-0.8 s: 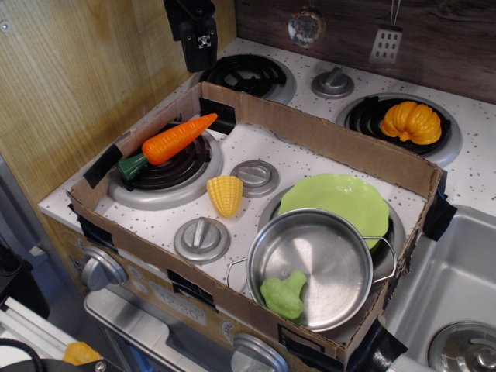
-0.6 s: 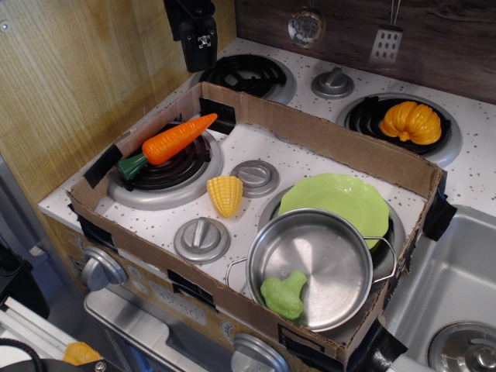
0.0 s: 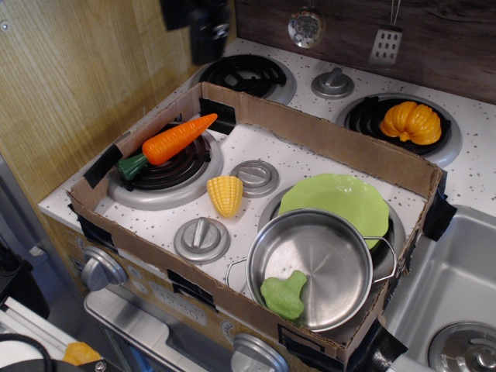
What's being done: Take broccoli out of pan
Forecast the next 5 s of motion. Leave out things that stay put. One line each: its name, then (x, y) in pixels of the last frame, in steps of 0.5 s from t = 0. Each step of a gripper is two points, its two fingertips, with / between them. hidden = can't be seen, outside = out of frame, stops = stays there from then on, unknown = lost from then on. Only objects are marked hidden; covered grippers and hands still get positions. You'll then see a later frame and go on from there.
green toy broccoli: (284, 295) (284, 295) (284, 295) (284, 295) (284, 295) (284, 295) (289, 299) (293, 304) (291, 248) (267, 182) (241, 132)
black robot gripper: (190, 51)/(208, 62) (196, 127)/(247, 154) (233, 189)/(297, 218) (261, 227)/(332, 255) (262, 250)/(331, 277) (259, 274)/(325, 300) (265, 289)/(325, 311) (275, 294)/(321, 314) (270, 241)/(319, 261) (250, 177)/(289, 199) (235, 130)/(257, 152)

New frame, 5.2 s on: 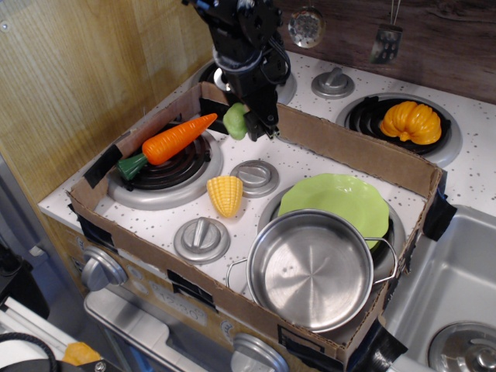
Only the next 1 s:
green toy broccoli: (240, 120) (252, 115) (260, 134)
black robot gripper: (238, 120)/(255, 139) (250, 110)/(267, 131) (250, 108)/(275, 140)

